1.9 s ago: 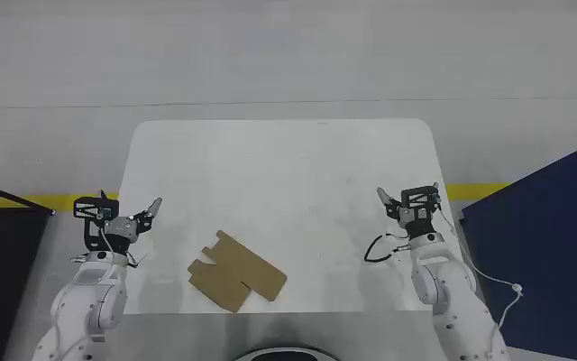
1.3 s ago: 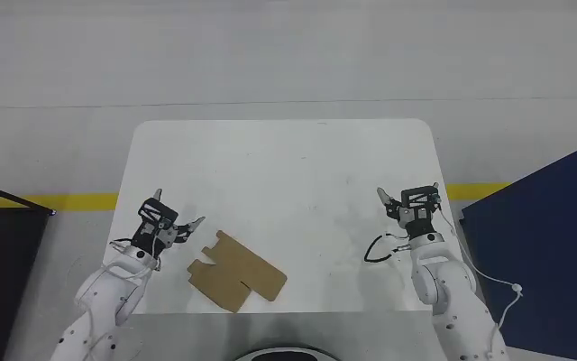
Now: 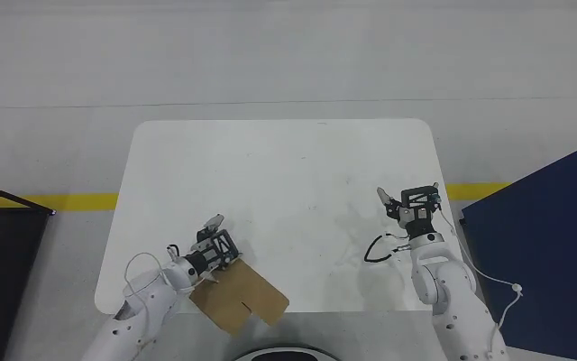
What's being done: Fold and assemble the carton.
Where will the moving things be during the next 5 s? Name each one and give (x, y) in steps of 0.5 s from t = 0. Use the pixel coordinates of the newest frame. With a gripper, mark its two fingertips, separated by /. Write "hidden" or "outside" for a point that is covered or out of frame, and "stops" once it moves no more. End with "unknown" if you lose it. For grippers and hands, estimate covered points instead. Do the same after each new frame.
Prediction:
flattened brown cardboard carton: (237, 292) (237, 293) (237, 293) (237, 293) (237, 293) (237, 293) (231, 286) (220, 273) (210, 260) (234, 262) (196, 216)
left gripper: (223, 216)/(242, 255) (193, 199)/(235, 236) (142, 221)/(184, 263) (171, 273)/(201, 324) (190, 295)/(210, 345) (214, 313)/(219, 339) (218, 312)/(217, 324) (208, 298)/(207, 306) (197, 283)/(197, 288) (205, 276)/(205, 280) (175, 232)/(179, 233)
right gripper: (378, 188)/(436, 183) (378, 188)/(436, 183) (378, 188)/(436, 183) (378, 188)/(436, 183) (378, 188)/(436, 183) (378, 188)/(436, 183) (378, 188)/(436, 183) (378, 188)/(436, 183) (378, 188)/(436, 183) (373, 178)/(433, 171) (356, 164)/(421, 156)

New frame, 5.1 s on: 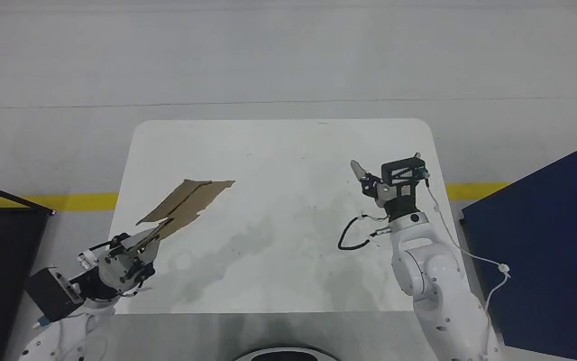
flattened brown cardboard carton: (185, 205) (155, 162) (144, 136) (166, 124) (144, 91) (236, 134) stops
left gripper: (168, 221)/(171, 222) (133, 197)/(136, 193) (126, 169)/(125, 166) (148, 157)/(145, 153) (132, 135)/(132, 132) (208, 177)/(213, 177) stops
right gripper: (352, 161)/(418, 153) (297, 158)/(358, 139) (285, 155)/(345, 134) stops

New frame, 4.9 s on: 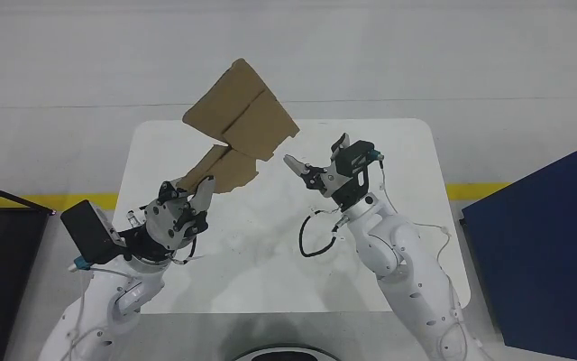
flattened brown cardboard carton: (235, 133) (231, 143) (233, 158) (260, 199) (270, 209) (280, 205) (307, 169) (327, 151) (327, 152) (319, 144) (311, 142)
left gripper: (207, 177)/(212, 177) (202, 172)/(206, 174) (209, 179)/(211, 183) (240, 221)/(240, 225) (249, 232)/(249, 235) (255, 229)/(258, 231) (232, 218)/(248, 228) (226, 213)/(247, 229) (221, 199)/(253, 230) (203, 176)/(253, 224) (225, 177)/(256, 211)
right gripper: (285, 155)/(345, 134) (306, 154)/(345, 138) (332, 154)/(337, 148) (339, 165)/(316, 174) (295, 195)/(294, 199) (295, 200)/(298, 202) (327, 172)/(329, 175) (351, 161)/(352, 165) (350, 164)/(350, 167) (336, 153)/(336, 156) (326, 151)/(327, 155)

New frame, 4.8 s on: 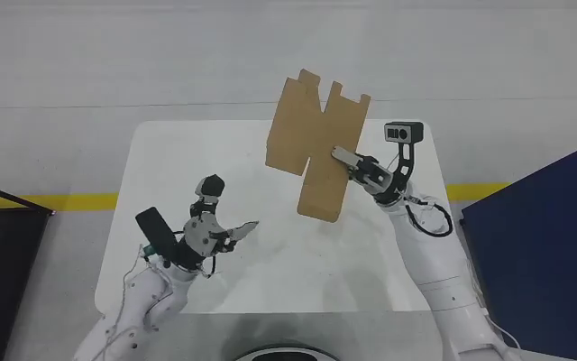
flattened brown cardboard carton: (316, 142) (303, 143) (294, 146) (288, 151) (285, 155) (270, 158) (255, 163) (264, 170) (267, 175) (259, 177) (257, 180)
left gripper: (215, 177)/(259, 222) (240, 178)/(253, 194) (255, 175)/(250, 174) (252, 170)/(246, 168) (248, 168)/(244, 166) (237, 161)/(239, 160) (228, 160)/(229, 160) (240, 173)/(242, 175) (245, 185)/(247, 188) (240, 194)/(241, 197) (238, 202)/(239, 205)
right gripper: (333, 151)/(333, 154) (317, 151)/(317, 155) (304, 155)/(305, 158) (298, 160)/(298, 163) (294, 164)/(295, 167) (294, 168)/(293, 169) (299, 168)/(295, 167) (305, 165)/(302, 166) (306, 164)/(303, 167) (300, 167)/(296, 172) (296, 168)/(294, 174)

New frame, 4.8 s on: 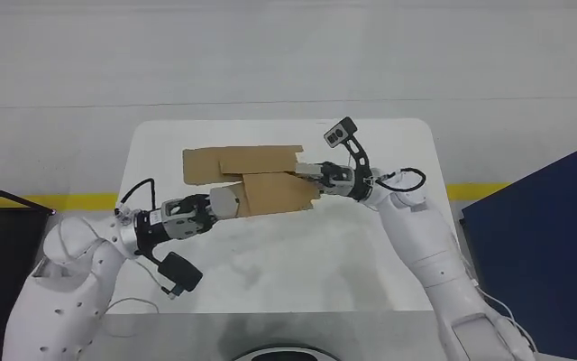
flattened brown cardboard carton: (255, 178) (259, 184) (263, 190) (267, 163) (263, 151) (266, 152) (266, 159) (262, 167) (259, 172) stops
left gripper: (237, 199)/(238, 202) (238, 206)/(240, 208) (240, 212)/(241, 214) (139, 169)/(205, 221) (148, 151)/(201, 203) (154, 145)/(199, 190) (171, 156)/(196, 179) (197, 167)/(209, 180) (215, 173)/(224, 186) (217, 176)/(227, 190) (219, 178)/(230, 194)
right gripper: (296, 168)/(292, 175) (297, 168)/(296, 173) (299, 168)/(300, 171) (303, 148)/(304, 150) (297, 141)/(298, 144) (298, 145)/(299, 149) (299, 152)/(300, 155) (296, 158)/(297, 161) (292, 163)/(293, 166) stops

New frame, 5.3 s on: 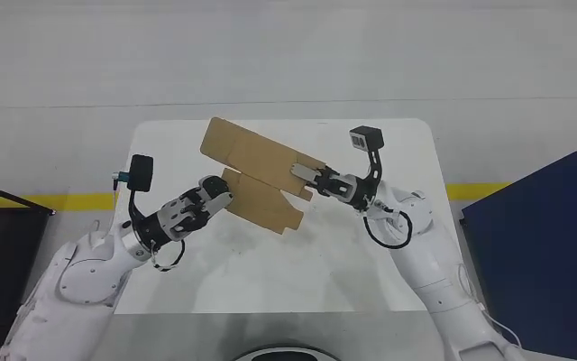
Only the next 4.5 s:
flattened brown cardboard carton: (262, 175) (261, 181) (259, 186) (260, 190) (263, 191) (261, 192) (259, 192) (256, 195) (255, 197) (257, 191)
left gripper: (220, 180)/(232, 196) (226, 184)/(233, 197) (231, 188)/(235, 197) (234, 191)/(238, 200) (234, 193)/(243, 205) (218, 185)/(228, 197) (203, 176)/(213, 189) (213, 172)/(216, 181) (220, 172)/(218, 179) (215, 187)/(217, 196)
right gripper: (292, 168)/(293, 171) (291, 171)/(293, 174) (291, 175)/(292, 177) (290, 177)/(291, 179) (288, 180)/(290, 181) (289, 181)/(291, 183) (289, 182)/(291, 185) (287, 184)/(289, 187) (286, 185)/(288, 187) (287, 178)/(289, 181)

